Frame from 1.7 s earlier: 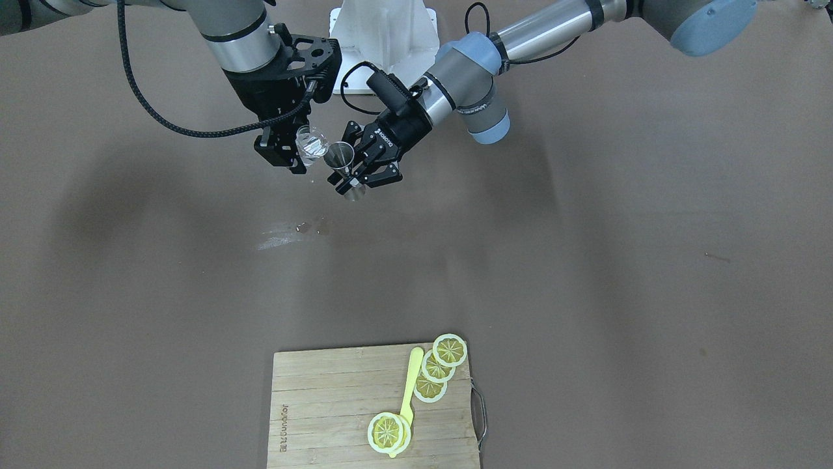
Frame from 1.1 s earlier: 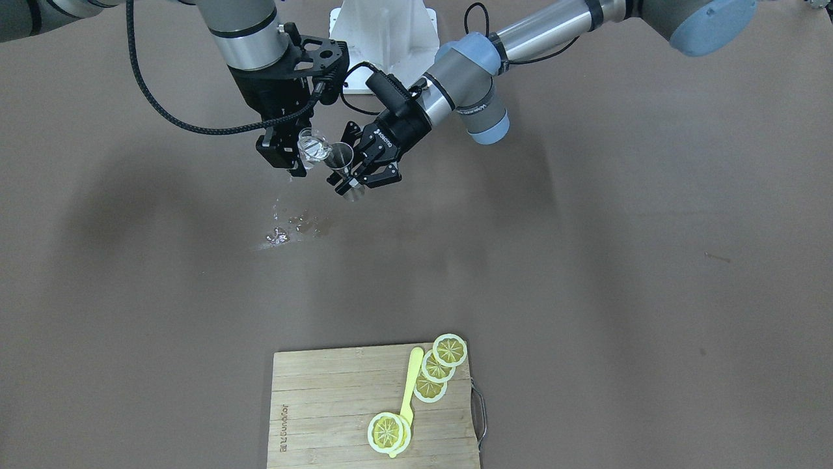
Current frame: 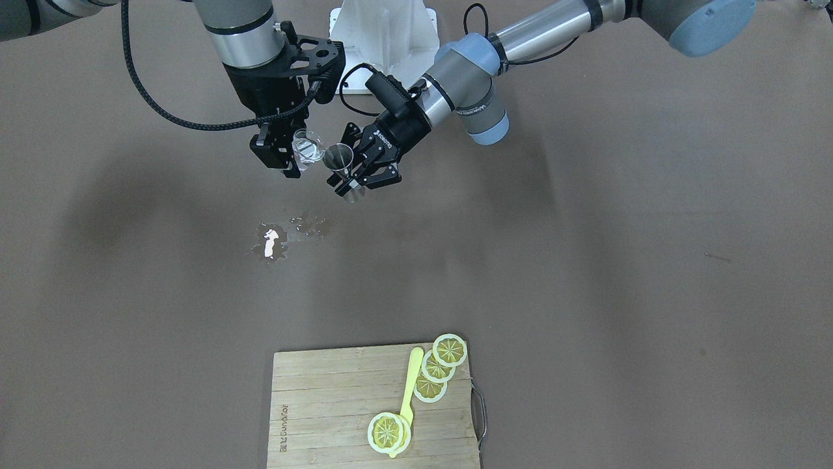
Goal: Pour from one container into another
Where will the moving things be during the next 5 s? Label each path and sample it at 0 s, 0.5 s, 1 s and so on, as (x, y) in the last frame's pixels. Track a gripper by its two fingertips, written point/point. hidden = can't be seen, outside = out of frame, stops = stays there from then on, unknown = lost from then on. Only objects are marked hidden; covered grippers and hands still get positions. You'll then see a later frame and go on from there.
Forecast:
clear glass measuring cup: (305, 149) (289, 133) (274, 117) (244, 129) (208, 150) (178, 173) (163, 198) (154, 214) (152, 226) (159, 233) (166, 236)
steel double-cone jigger: (346, 172) (346, 173) (346, 173) (359, 184) (376, 198) (394, 213) (413, 230) (425, 233) (442, 237) (467, 244) (485, 241)
robot's left gripper: (336, 195)/(329, 187) (336, 195)/(329, 187) (336, 196)/(330, 188) (339, 198)/(332, 191) (355, 214)/(348, 207) (386, 238)/(377, 231) (404, 256)/(394, 248) (413, 255)/(403, 247) (433, 267)/(423, 260) (460, 273)/(450, 266) (485, 266)/(475, 260)
robot's right gripper: (304, 157)/(295, 180) (289, 137)/(280, 160) (284, 125)/(274, 149) (260, 130)/(250, 154) (224, 148)/(212, 174) (197, 175)/(185, 202) (183, 196)/(171, 223) (177, 211)/(163, 237) (166, 226)/(150, 251) (177, 231)/(161, 255) (190, 230)/(176, 253)

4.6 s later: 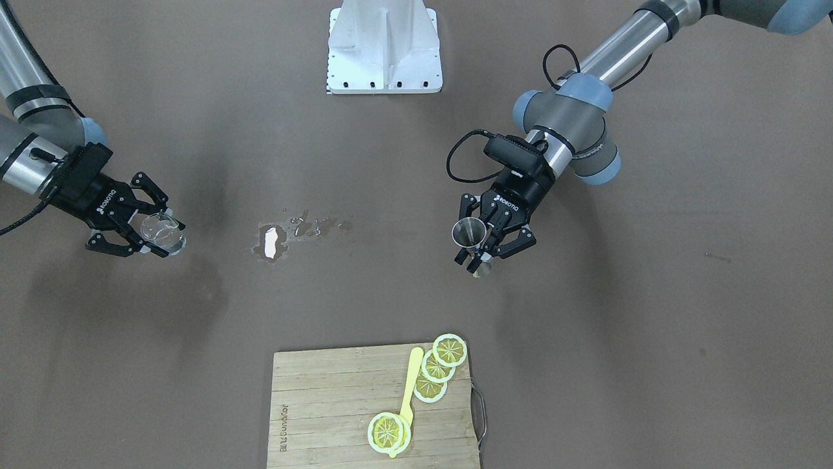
clear glass measuring cup: (161, 234) (167, 236) (173, 238) (175, 239) (175, 241) (176, 242) stops
steel double-cone jigger: (474, 246) (489, 239) (504, 232) (527, 246) (553, 266) (579, 287) (582, 288) (584, 288) (587, 286) stops
robot's left gripper: (468, 273)/(458, 266) (487, 264)/(477, 257) (498, 260)/(487, 253) (518, 266)/(507, 259) (570, 302)/(556, 297) (582, 317)/(568, 314) (575, 314)/(562, 312) (589, 316)/(576, 316) (595, 312)/(583, 313) stops
robot's right gripper: (181, 231)/(166, 255) (191, 231)/(177, 253) (190, 233)/(176, 255) (191, 236)/(177, 257) (191, 237)/(177, 259) (192, 238)/(179, 260) (195, 240)/(181, 261) (195, 240)/(181, 262) (194, 241)/(181, 263) stops

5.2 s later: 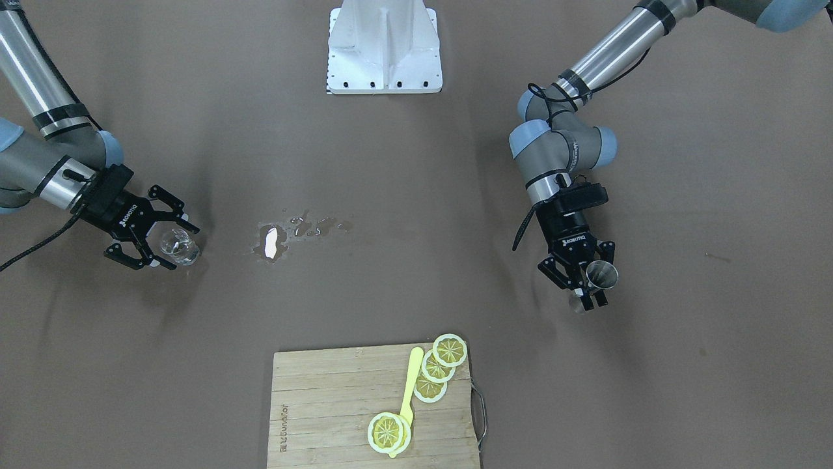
robot's left gripper: (602, 307)/(591, 310) (605, 304)/(594, 308) (601, 299)/(591, 303) (600, 298)/(590, 302) (601, 298)/(591, 302) (601, 298)/(591, 302) (601, 298)/(591, 302) (605, 296)/(588, 303) (609, 293)/(585, 303) (614, 285)/(575, 301) (608, 278)/(564, 295)
robot's right gripper: (195, 234)/(173, 267) (194, 229)/(171, 265) (184, 226)/(157, 263) (159, 225)/(122, 269) (120, 235)/(74, 281) (81, 243)/(27, 284) (47, 232)/outside outside outside outside outside

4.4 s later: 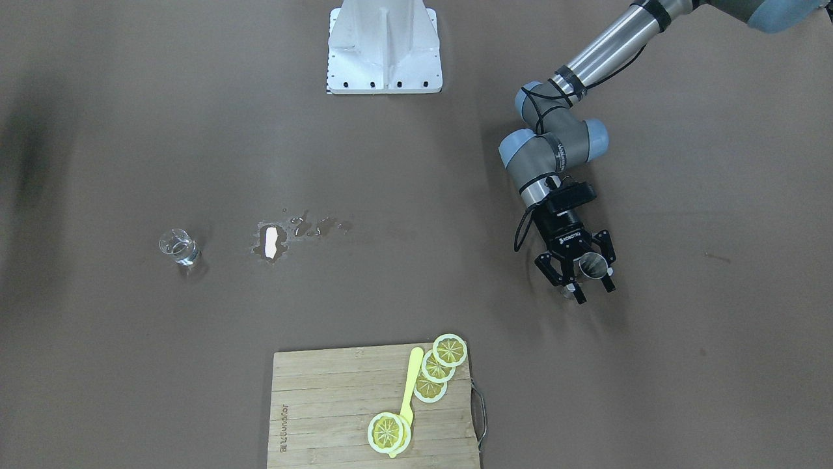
robot's left gripper: (613, 289)/(580, 302) (612, 280)/(568, 298) (601, 270)/(556, 286) (601, 259)/(556, 274) (605, 246)/(560, 260) (621, 213)/(574, 226) (629, 181)/(575, 195) (640, 201)/(578, 213) (659, 241)/(593, 244) (699, 263)/(642, 265) (790, 256)/(740, 261)

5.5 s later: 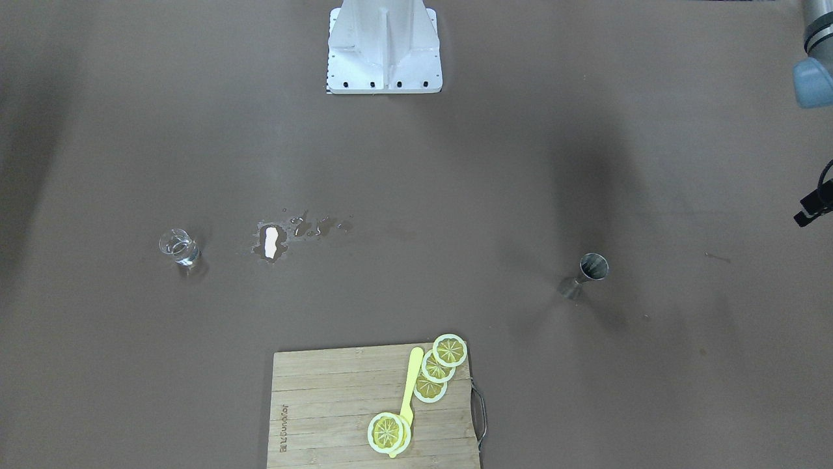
robot's left gripper: outside/(796, 223) outside outside outside/(832, 173) outside outside outside outside outside outside outside

